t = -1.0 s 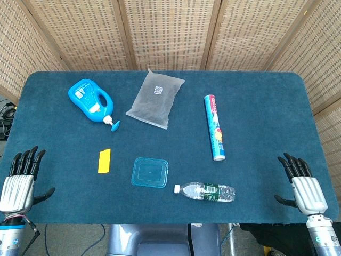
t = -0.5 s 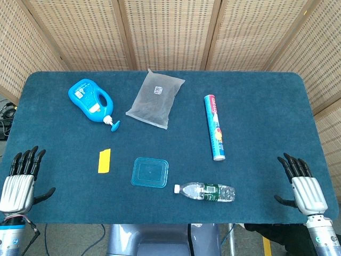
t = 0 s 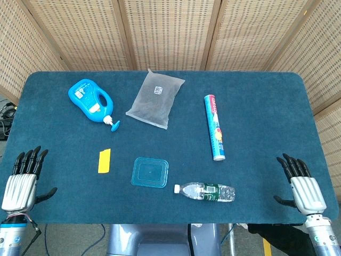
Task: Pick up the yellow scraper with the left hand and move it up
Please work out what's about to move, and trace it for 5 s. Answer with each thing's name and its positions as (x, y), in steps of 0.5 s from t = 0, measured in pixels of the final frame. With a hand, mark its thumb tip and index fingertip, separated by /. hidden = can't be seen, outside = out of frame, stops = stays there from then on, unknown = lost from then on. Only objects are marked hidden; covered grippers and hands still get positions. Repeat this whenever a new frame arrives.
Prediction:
left robot hand: (56, 188)/(47, 150) (70, 182)/(65, 146) (89, 175)/(89, 141) (100, 174)/(102, 141) (104, 174)/(108, 142) (105, 171)/(108, 142) (102, 163)/(106, 141) (101, 161)/(106, 141) (99, 170)/(102, 150) (103, 174)/(106, 154) (104, 174)/(107, 155)

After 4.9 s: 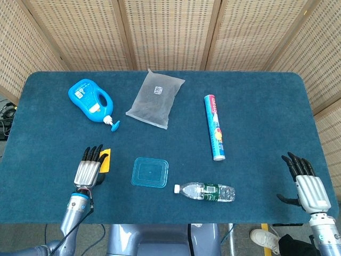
yellow tape strip: (104, 161) (104, 161) (104, 161) (104, 161) (104, 160) (104, 159) (104, 159) (104, 157) (104, 154) (104, 146) (111, 135)
left robot hand: (104, 174)/(108, 155) (104, 172)/(107, 158) (104, 171)/(104, 164) (104, 171)/(105, 165) (104, 170)/(105, 166) (103, 168)/(104, 166) (103, 166)/(103, 164) (102, 160)/(103, 158) (102, 151)/(103, 149) (104, 139)/(104, 137) (106, 132)/(107, 129)

